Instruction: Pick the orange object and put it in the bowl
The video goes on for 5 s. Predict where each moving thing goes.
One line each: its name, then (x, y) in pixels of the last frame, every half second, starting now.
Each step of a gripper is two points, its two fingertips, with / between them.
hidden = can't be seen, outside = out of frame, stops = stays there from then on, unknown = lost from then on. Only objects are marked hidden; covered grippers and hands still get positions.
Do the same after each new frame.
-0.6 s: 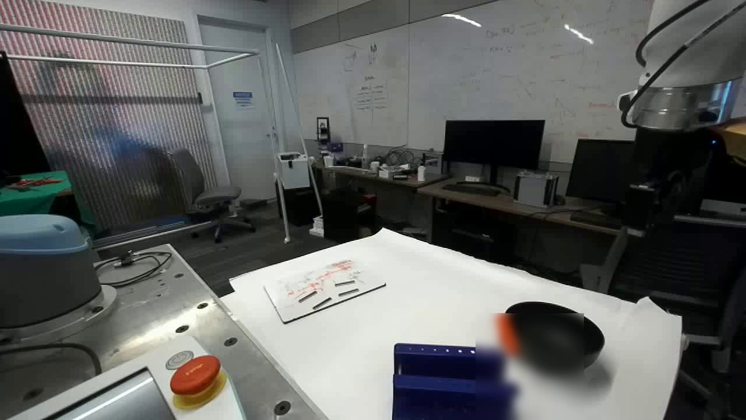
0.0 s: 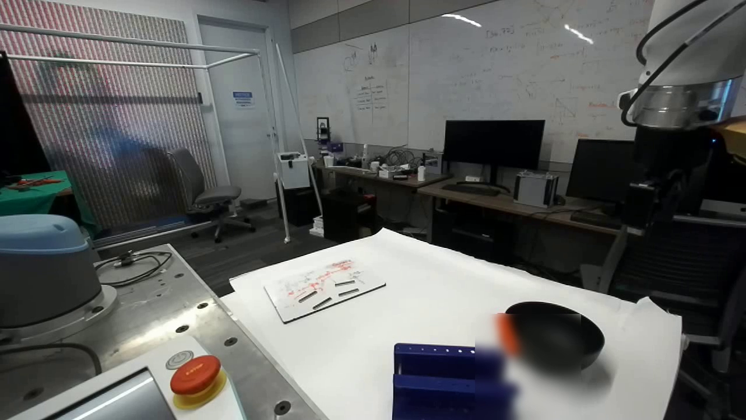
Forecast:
orange T-handle hex key: (507, 336) (507, 336) (507, 336) (507, 336) (507, 336) (520, 318) (540, 288) (556, 269) (549, 294) (542, 320) (535, 334)
gripper: (661, 220)/(636, 245) (644, 252)/(603, 271) (567, 283)/(516, 300) (527, 305)/(476, 319) (522, 320)/(488, 329) (509, 327)/(498, 330) (512, 296)/(500, 300) (560, 242)/(546, 247) (568, 259)/(557, 264) (548, 298)/(538, 305) (539, 285)/(514, 304)

